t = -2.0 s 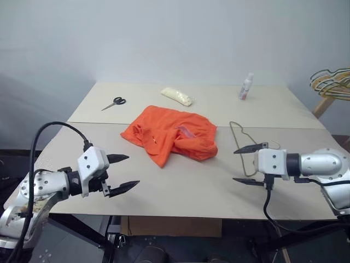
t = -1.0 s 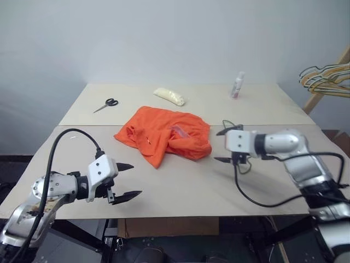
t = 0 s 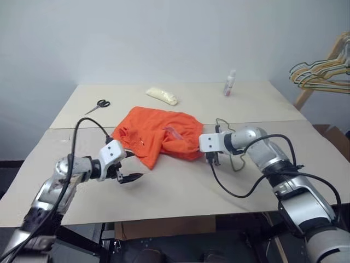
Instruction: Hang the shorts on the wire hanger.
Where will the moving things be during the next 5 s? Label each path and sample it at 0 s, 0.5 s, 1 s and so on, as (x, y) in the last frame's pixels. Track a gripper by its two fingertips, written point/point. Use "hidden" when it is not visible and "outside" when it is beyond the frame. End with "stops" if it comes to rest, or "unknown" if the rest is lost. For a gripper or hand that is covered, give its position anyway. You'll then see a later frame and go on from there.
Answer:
orange shorts: (157, 135) (151, 136) (150, 136) (154, 148) (156, 166) (157, 176) (158, 180) (158, 180) (155, 181) stops
green wire hanger: (236, 144) (227, 141) (226, 141) (228, 141) (229, 142) (230, 142) (231, 142) (232, 142) (231, 144) stops
left gripper: (136, 154)/(144, 174) (148, 157)/(156, 173) (145, 163)/(147, 165) (123, 183)/(124, 185) (112, 211)/(113, 215) (115, 232)/(116, 239) (118, 205)/(114, 238) (140, 173)/(141, 203) (144, 170)/(146, 199) (147, 168)/(150, 197) (151, 167)/(153, 198)
right gripper: (199, 149)/(199, 152) (196, 150)/(196, 152) (196, 150)/(196, 152) (205, 164)/(205, 166) (210, 178)/(211, 180) (214, 184)/(215, 186) (224, 159)/(226, 179) (227, 151)/(222, 155) (233, 160)/(228, 163) (227, 158)/(221, 160) (224, 156)/(223, 158)

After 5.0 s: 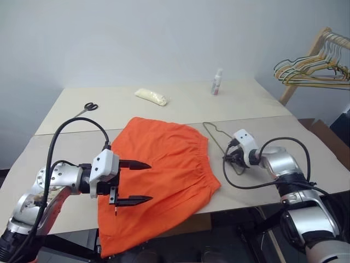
green wire hanger: (229, 145) (231, 143) (209, 87) (184, 93) (185, 99) (180, 105) (175, 104) (176, 100) (190, 104) (221, 110) (256, 153)
left gripper: (151, 167)/(153, 198) (157, 155)/(162, 184) (172, 100)/(186, 100) (178, 89)/(180, 89) (172, 95)/(173, 97) (164, 101)/(165, 103) (155, 101)/(156, 103) (152, 96)/(154, 99) (157, 109)/(159, 116) (161, 139)/(166, 158) (161, 156)/(164, 180)
right gripper: (224, 156)/(223, 158) (230, 157)/(228, 159) (213, 119)/(211, 121) (195, 127)/(193, 129) (196, 128)/(193, 132) (212, 135)/(208, 150) (210, 145)/(208, 161) (196, 151)/(195, 163) (203, 155)/(202, 159) (224, 160)/(223, 162) (264, 194)/(264, 196)

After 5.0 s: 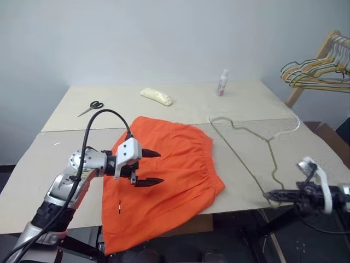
orange shorts: (159, 180) (159, 180) (159, 180) (160, 179) (162, 178) (166, 174) (173, 168) (168, 169) (162, 171) (158, 172) (155, 174)
green wire hanger: (256, 153) (257, 173) (251, 176) (244, 170) (237, 164) (231, 150) (230, 134) (213, 134) (196, 134) (187, 133) (183, 130)
left gripper: (161, 156)/(164, 180) (163, 160)/(164, 186) (163, 160)/(165, 186) (163, 161)/(165, 187) (163, 162)/(166, 189) (163, 163)/(166, 189) (164, 162)/(166, 188) (162, 139)/(163, 164) (161, 115)/(160, 141) (160, 116)/(159, 134) (159, 123)/(160, 132)
right gripper: (264, 194)/(264, 196) (270, 209)/(270, 211) (266, 212)/(266, 214) (259, 204)/(259, 206) (251, 196)/(251, 198) (245, 181)/(245, 183) (241, 168)/(241, 169) (232, 159)/(232, 161) (224, 151)/(223, 152) (218, 148)/(218, 149) (215, 145)/(215, 146)

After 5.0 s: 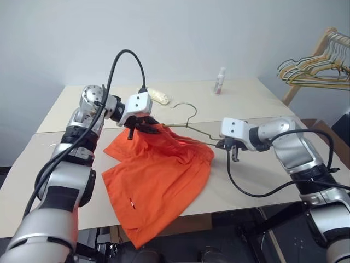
orange shorts: (155, 174) (155, 174) (152, 172) (150, 173) (150, 173) (154, 173) (167, 176) (178, 170) (187, 158) (188, 160) (188, 162)
green wire hanger: (183, 130) (182, 130) (177, 124) (176, 121) (175, 121) (170, 126) (165, 132) (172, 130) (178, 116) (179, 119) (181, 122)
left gripper: (159, 123)/(160, 132) (159, 127)/(161, 131) (153, 121)/(155, 125) (152, 120)/(154, 124) (151, 120)/(153, 124) (144, 123)/(147, 128) (138, 127)/(141, 132) (144, 123)/(145, 127) (152, 110)/(153, 113) (154, 112)/(154, 117) (156, 114)/(156, 120)
right gripper: (215, 145)/(215, 146) (216, 142)/(215, 145) (234, 132)/(226, 148) (221, 151)/(210, 159) (199, 157)/(196, 160) (208, 156)/(208, 158) (221, 155)/(221, 157) (224, 141)/(224, 144) (219, 117)/(218, 121) (214, 119)/(213, 130) (212, 124)/(209, 135)

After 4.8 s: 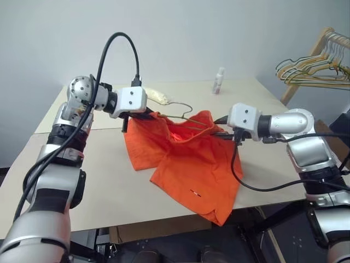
orange shorts: (188, 161) (189, 164) (195, 164) (212, 161) (256, 152) (302, 150) (323, 154) (324, 157) stops
green wire hanger: (180, 120) (183, 125) (199, 120) (230, 113) (303, 106) hidden hidden hidden hidden hidden hidden
left gripper: (154, 113)/(155, 118) (157, 117)/(159, 123) (151, 98)/(156, 116) (150, 84)/(159, 110) (167, 100)/(177, 126) (178, 100)/(189, 127) (182, 98)/(193, 125) (184, 100)/(195, 128) (186, 101)/(196, 130) (185, 101)/(196, 131) (178, 102)/(190, 129)
right gripper: (213, 122)/(211, 135) (209, 128)/(205, 136) (222, 130)/(220, 135) (249, 131)/(248, 134) (304, 129)/(303, 132) outside outside outside outside outside (328, 65)/(312, 77)

